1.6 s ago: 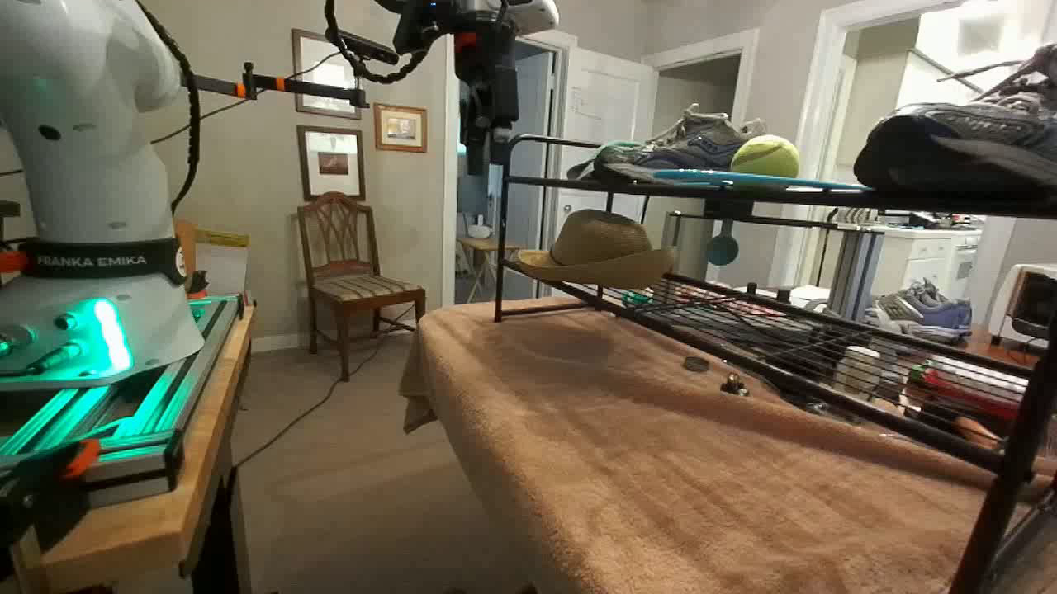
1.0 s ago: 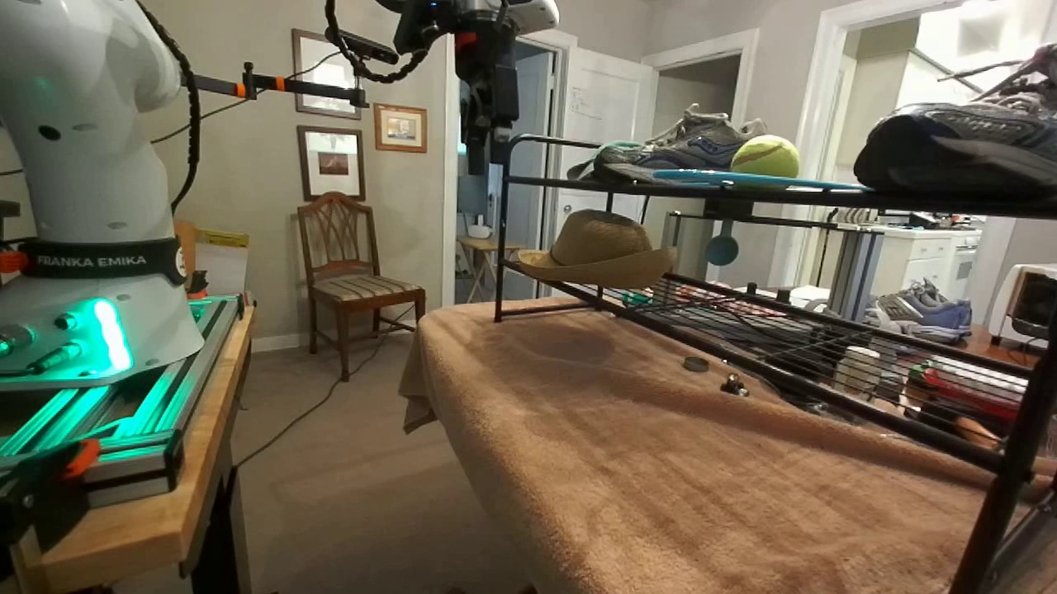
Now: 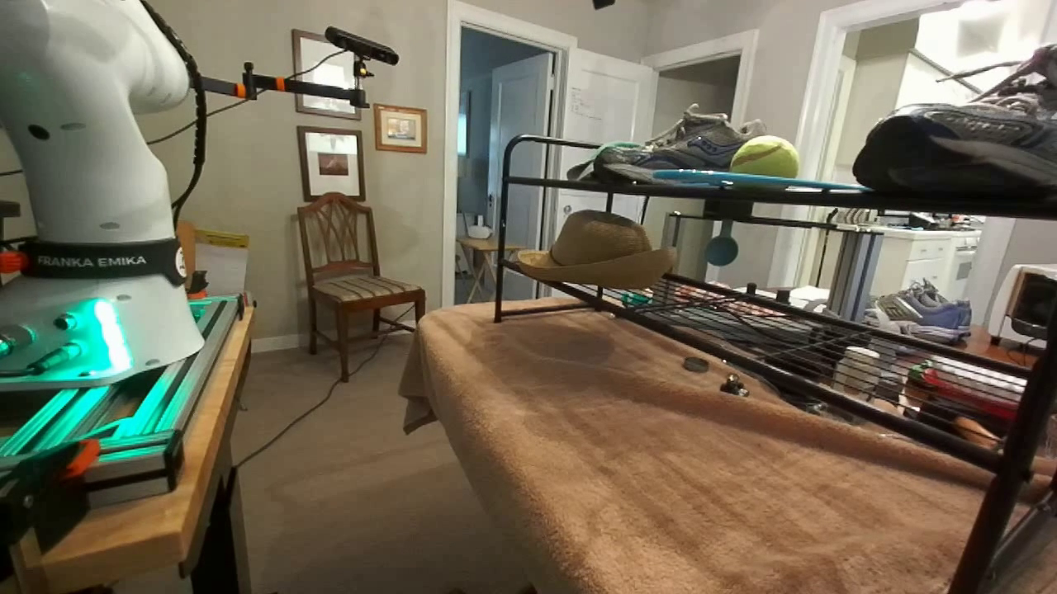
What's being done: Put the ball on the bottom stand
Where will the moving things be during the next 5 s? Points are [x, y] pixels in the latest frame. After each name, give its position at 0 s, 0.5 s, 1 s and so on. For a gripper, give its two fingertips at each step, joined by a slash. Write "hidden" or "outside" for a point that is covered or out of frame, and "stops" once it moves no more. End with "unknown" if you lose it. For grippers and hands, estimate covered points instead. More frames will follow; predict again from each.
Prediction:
yellow tennis ball: [765, 167] [765, 167] [765, 167] [765, 167] [765, 167] [765, 167] [765, 167] [767, 166] [766, 156] [745, 123] [698, 145]
gripper: outside/[606, 6] [708, 25]/[684, 55] [761, 95]/[730, 114] [765, 112]/[734, 126] [768, 109]/[737, 123] [770, 118]/[740, 129] [773, 141]/[743, 147] [787, 157]/[756, 160] [783, 165]/[760, 167] [759, 116]/[737, 125] [645, 127]/[635, 136]

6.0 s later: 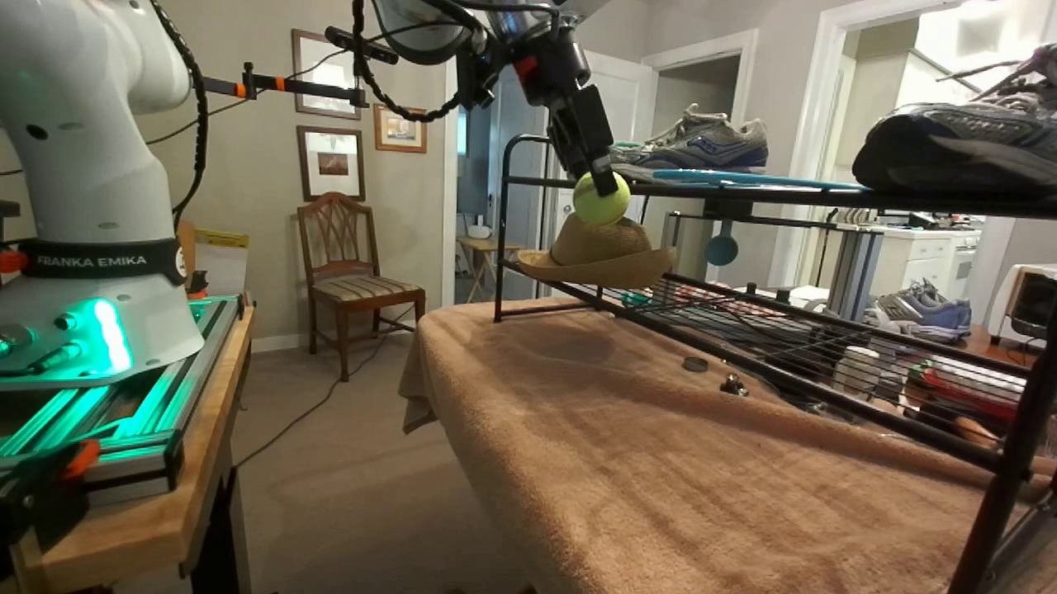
yellow tennis ball: [601, 198] [619, 223] [647, 248] [682, 272] [705, 289] [717, 301] [724, 310] stops
gripper: [610, 194]/[593, 200] [628, 217]/[609, 220] [657, 247]/[636, 245] [693, 275]/[670, 270] [716, 290]/[690, 286] [728, 303]/[699, 298] [735, 299]/[695, 294] [684, 308]/[652, 303] [641, 281]/[611, 284] [598, 207]/[565, 221] [536, 37]/[509, 71]

